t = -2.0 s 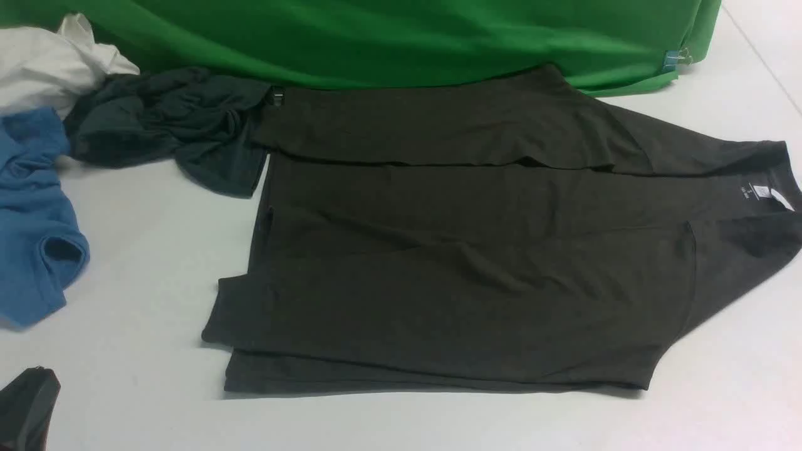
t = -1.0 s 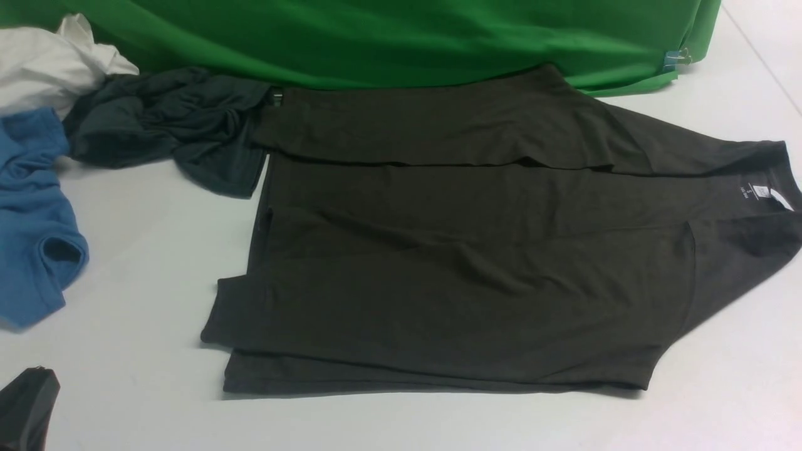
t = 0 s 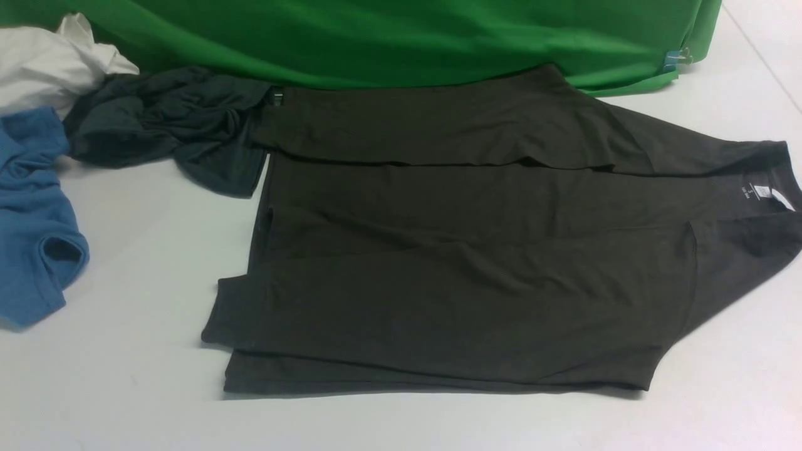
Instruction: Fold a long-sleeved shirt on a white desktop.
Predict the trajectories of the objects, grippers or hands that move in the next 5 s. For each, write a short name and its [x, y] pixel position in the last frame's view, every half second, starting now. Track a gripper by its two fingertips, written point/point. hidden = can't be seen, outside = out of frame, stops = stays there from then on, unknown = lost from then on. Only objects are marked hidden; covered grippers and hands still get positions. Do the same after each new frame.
robot's left gripper: outside outside outside [228, 275]/[236, 275] [175, 291]/[210, 281] [210, 309]/[254, 297] [236, 299]/[238, 299] [222, 233]/[224, 233] [192, 266]/[227, 266] [215, 288]/[261, 286] [244, 280]/[249, 280]
robot's right gripper: outside outside outside outside [756, 225]/[782, 221] [756, 223]/[782, 221] [756, 223]/[782, 221] [758, 207]/[784, 206] [758, 205]/[784, 203] [756, 226]/[782, 223] [755, 239]/[781, 236]

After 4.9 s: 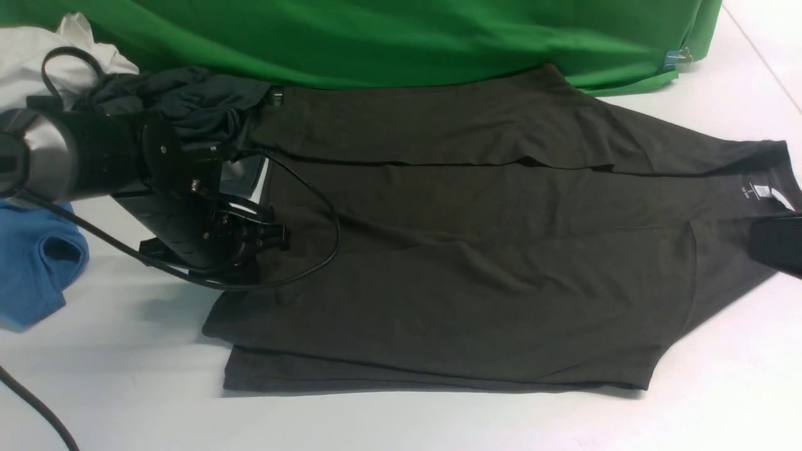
robot's left gripper: [244, 282]/[252, 282] [237, 224]/[243, 224] [253, 141]/[259, 140] [274, 124]/[279, 124] [273, 146]/[278, 146] [273, 144]/[278, 144] [273, 142]/[278, 142] [273, 140]/[278, 140] [289, 136]/[294, 136] [294, 97]/[299, 98] [309, 163]/[313, 163]
robot's right gripper: [755, 238]/[781, 235] [755, 240]/[781, 237] [755, 237]/[781, 234] [763, 240]/outside [692, 171]/[736, 154] [700, 221]/[708, 185] [691, 245]/[696, 216] [701, 225]/[702, 222] [751, 239]/[752, 236] outside outside

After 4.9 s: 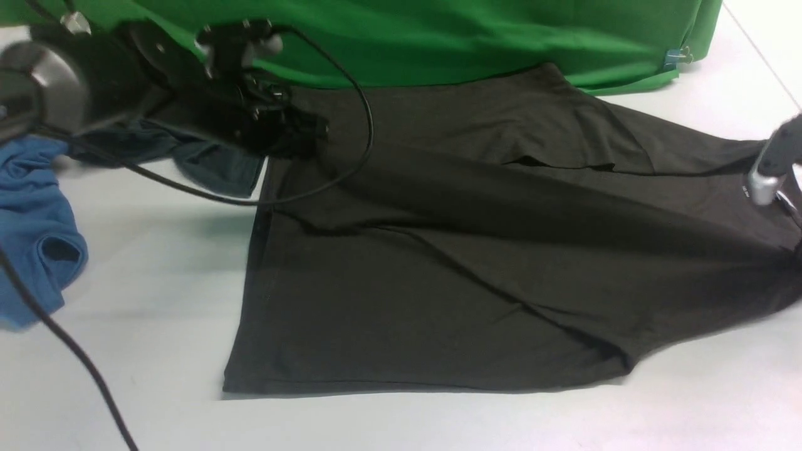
robot's left gripper: [306, 148]/[310, 148] [293, 152]/[320, 152] [258, 114]/[314, 108] [252, 136]/[297, 120] [255, 140]/[288, 128] [258, 132]/[282, 120] [258, 127]/[261, 125] [264, 65]/[267, 64] [299, 88]/[302, 88] [330, 8]/[333, 7] [311, 190]/[316, 189]
robot's right gripper: outside [801, 265]/outside [735, 84]/[778, 69] [599, 124]/[635, 103] [599, 128]/[635, 107] [600, 129]/[635, 108] [601, 132]/[636, 110] [616, 136]/[653, 115] [640, 109]/[680, 87] stops

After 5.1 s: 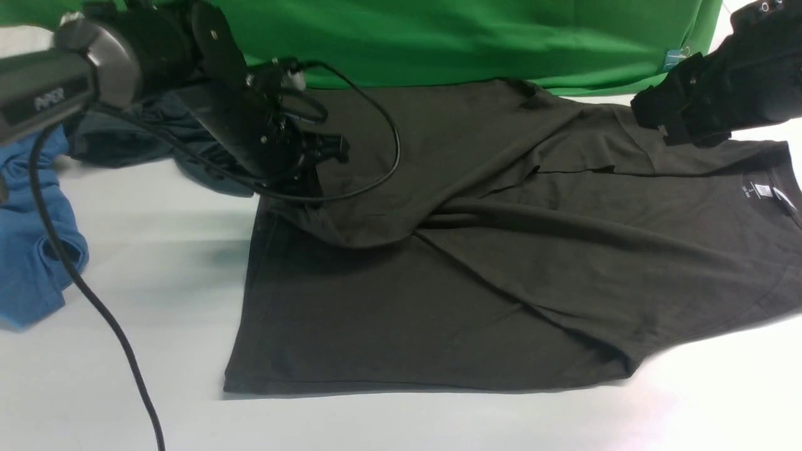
dark grey long-sleeved shirt: [487, 238] [487, 238] [487, 238] [487, 238] [478, 259] [460, 282] [460, 282] [460, 282] [474, 304] [491, 305] [487, 263]
robot's left gripper: [310, 202]/[319, 201] [218, 214]/[279, 218] [219, 387]/[280, 379] [263, 383]/[268, 383] [223, 416]/[227, 416] [164, 433]/[169, 433] [183, 433]/[188, 433] [188, 433]/[193, 433] [179, 427]/[184, 427] [141, 348]/[146, 348] [271, 135]/[275, 135]
robot's right gripper: [640, 110]/[681, 89] [641, 117]/[682, 96] [642, 124]/[683, 104] [662, 127]/[705, 109] [683, 279]/[721, 259] [709, 371]/[735, 336] [754, 392]/[762, 344] [687, 392]/[682, 345] [738, 413]/[737, 406] [782, 391]/[783, 383] [718, 211]/[721, 206]

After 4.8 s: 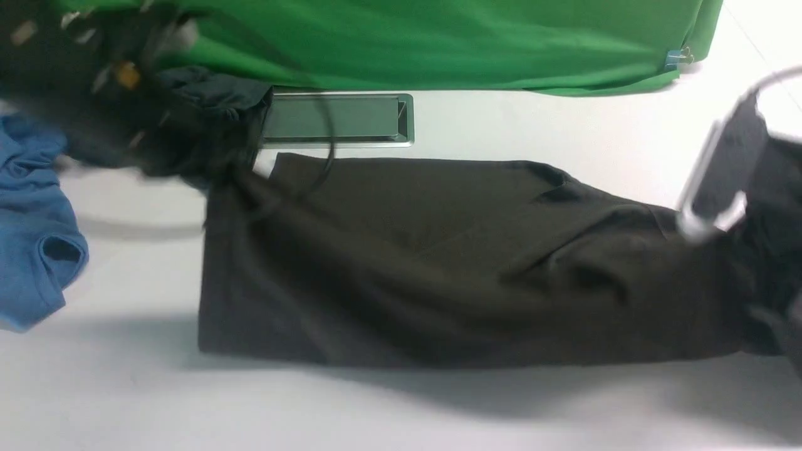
dark grey long-sleeved shirt: [481, 267] [495, 258] [504, 253] [504, 252] [504, 248] [504, 243] [504, 243] [496, 239] [487, 235] [491, 237] [498, 238]
robot's left gripper: [220, 172]/[225, 172] [281, 144]/[306, 146] [246, 121]/[301, 131] [232, 121]/[285, 127] [243, 119]/[294, 122] [260, 155]/[307, 158] [310, 174]/[331, 176] [297, 122]/[300, 122] [270, 133]/[272, 133] [276, 154]/[279, 154] [277, 154]/[280, 154]
robot's right gripper: [732, 250]/[735, 244] [679, 212]/[697, 194] [635, 188]/[651, 148] [571, 232]/[576, 198] [560, 141]/[561, 135] [553, 167]/[576, 147] [568, 83]/[603, 55] [575, 121]/[611, 99] [590, 202]/[623, 182] [647, 336]/[682, 320] [768, 174]/outside

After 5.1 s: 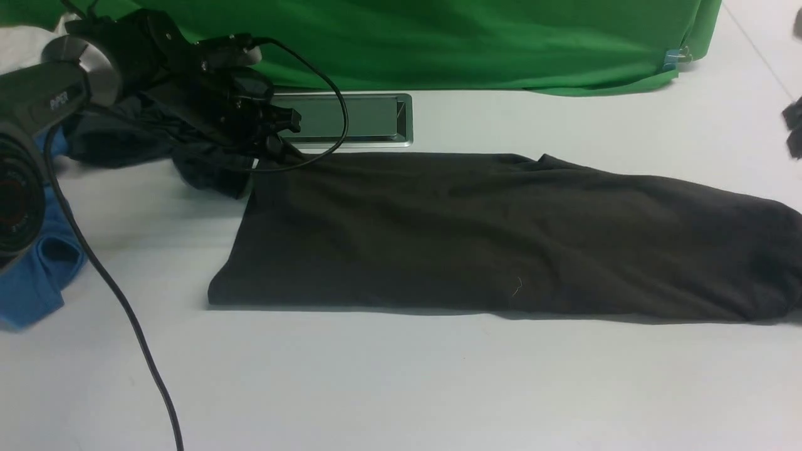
dark grey long-sleeved shirt: [500, 238] [497, 237] [500, 238] [500, 238] [500, 238] [500, 238] [500, 238] [500, 238] [488, 243] [453, 255] [409, 268]
robot's left gripper: [277, 154]/[280, 154] [244, 127]/[263, 126] [85, 47]/[156, 39] [99, 183]/[169, 167] [159, 261]/[221, 245] [186, 264]/[245, 250] [169, 258]/[226, 249] [198, 305]/[253, 296] [232, 289]/[238, 287] [116, 289]/[118, 288] [101, 265]/[104, 264]
robot's right gripper: [791, 150]/outside [765, 125]/outside [796, 145]/[799, 144] outside [793, 183]/outside [774, 208]/[799, 201] [773, 203]/outside [771, 199]/[801, 191] [771, 200]/[800, 193] [780, 168]/outside [783, 157]/outside

